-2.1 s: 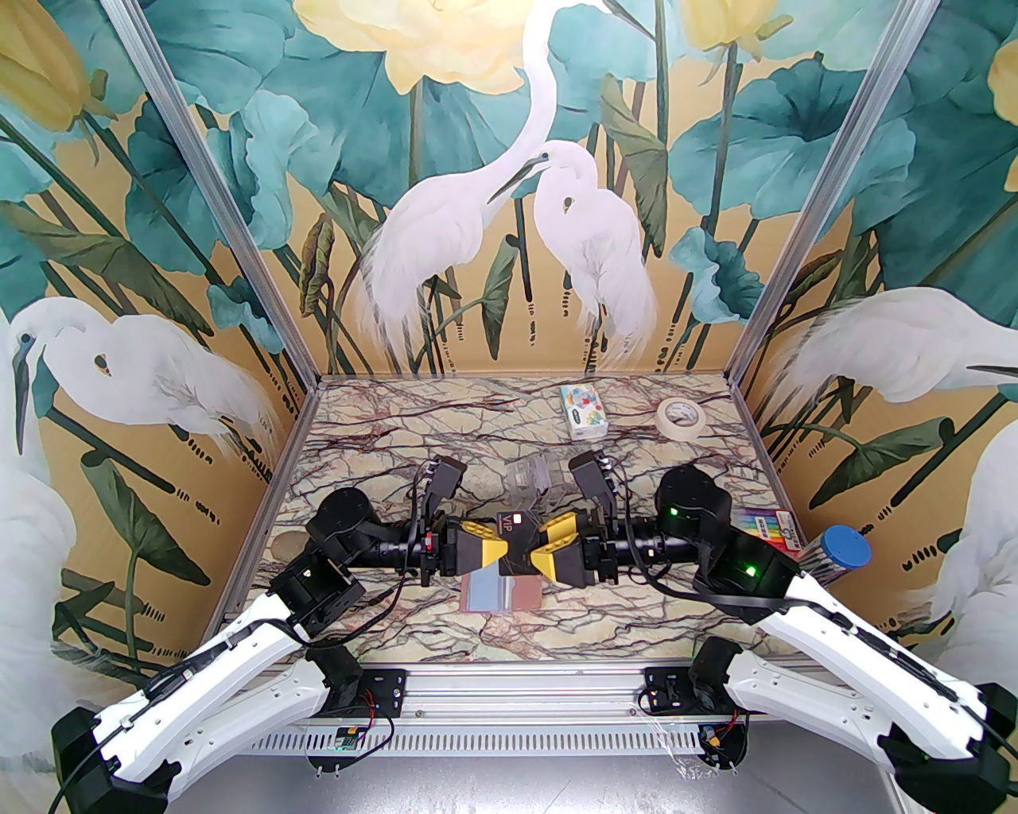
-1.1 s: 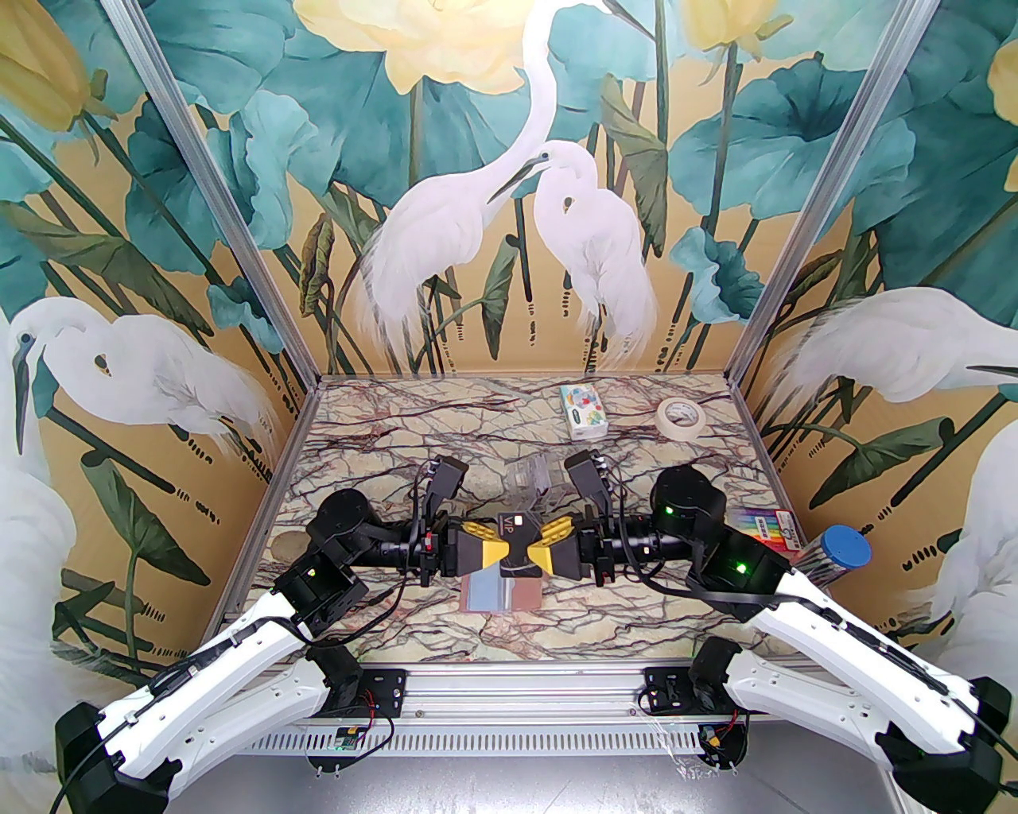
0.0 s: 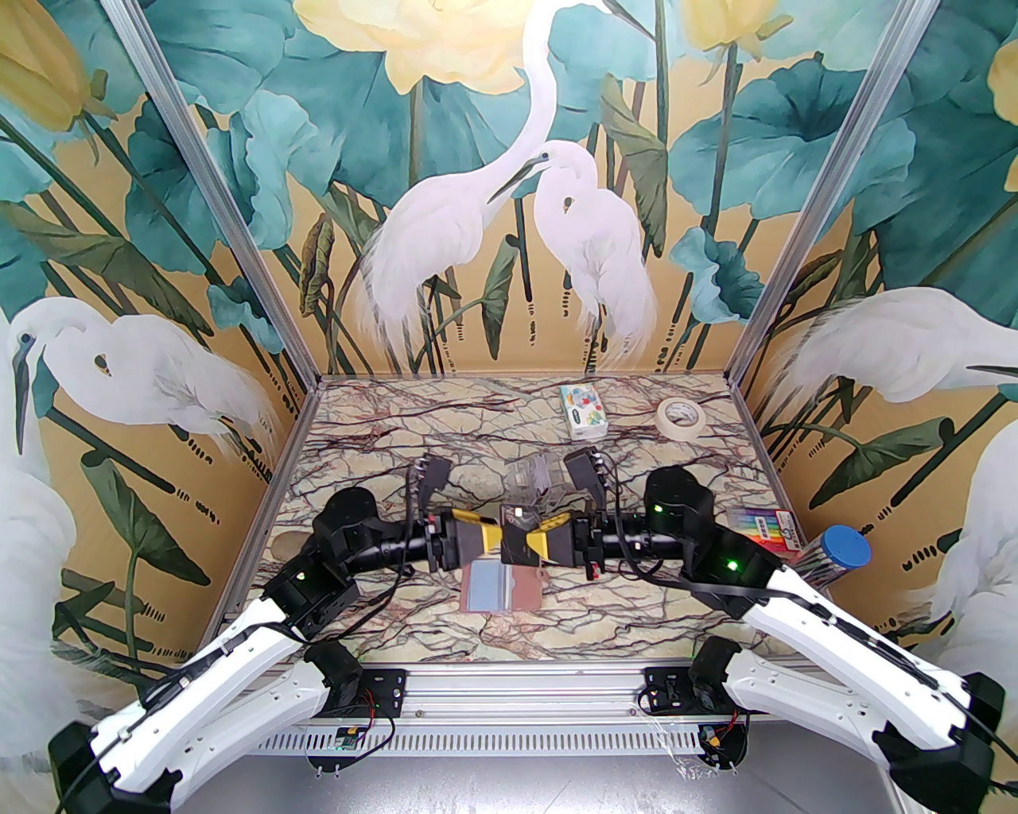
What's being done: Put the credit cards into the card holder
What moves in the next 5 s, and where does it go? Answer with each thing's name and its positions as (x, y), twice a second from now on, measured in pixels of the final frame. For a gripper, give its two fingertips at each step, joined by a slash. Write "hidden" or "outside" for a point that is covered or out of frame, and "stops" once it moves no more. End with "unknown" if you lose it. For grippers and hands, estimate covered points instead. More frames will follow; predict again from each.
black credit card: (520, 537) (522, 547) (526, 570) (520, 579) (515, 579) stops
left gripper: (503, 533)/(498, 525) (481, 534)/(479, 531) (483, 566)/(481, 563) (485, 573)/(484, 570) (479, 576)/(477, 573) (477, 580)/(476, 576) (477, 580)/(476, 577) (477, 580)/(476, 577) (481, 574)/(479, 570) (479, 572)/(477, 569) (473, 577)/(472, 574)
right gripper: (527, 539)/(530, 534) (527, 548)/(529, 546) (529, 564)/(530, 566) (524, 569)/(525, 572) (518, 569)/(519, 573) stops

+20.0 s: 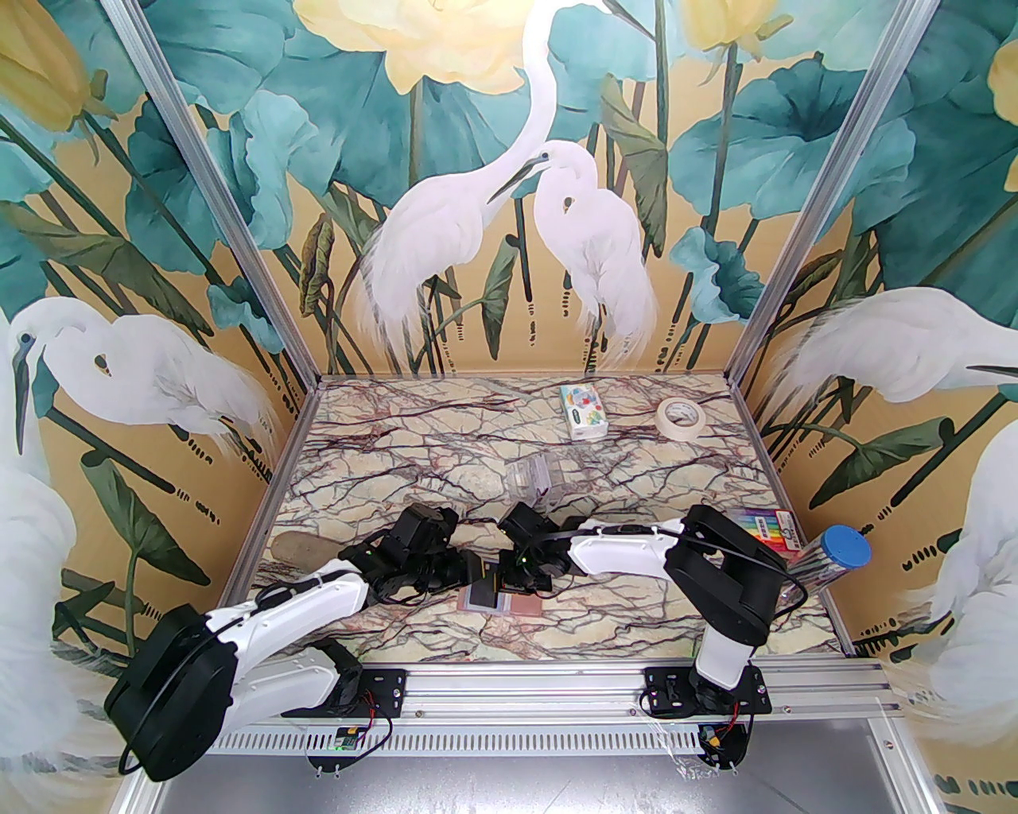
black credit card: (484, 583) (484, 583) (484, 583) (486, 583) (492, 580) (507, 580) (517, 587) stops
left gripper: (482, 572)/(482, 568) (482, 574)/(482, 569) (480, 574)/(481, 570) (486, 572)/(486, 569) (493, 570)/(493, 567) (511, 575)/(511, 572) (528, 571)/(530, 568) (506, 561)/(506, 556) (485, 571)/(485, 566) stops
right gripper: (498, 579)/(499, 582) (498, 579)/(499, 582) (498, 579)/(499, 582) (498, 578)/(499, 581) (502, 571)/(504, 574) (525, 556)/(527, 560) (549, 550)/(550, 553) (542, 539)/(543, 543) (527, 509)/(528, 512) (527, 497)/(533, 497) (527, 485)/(537, 483)

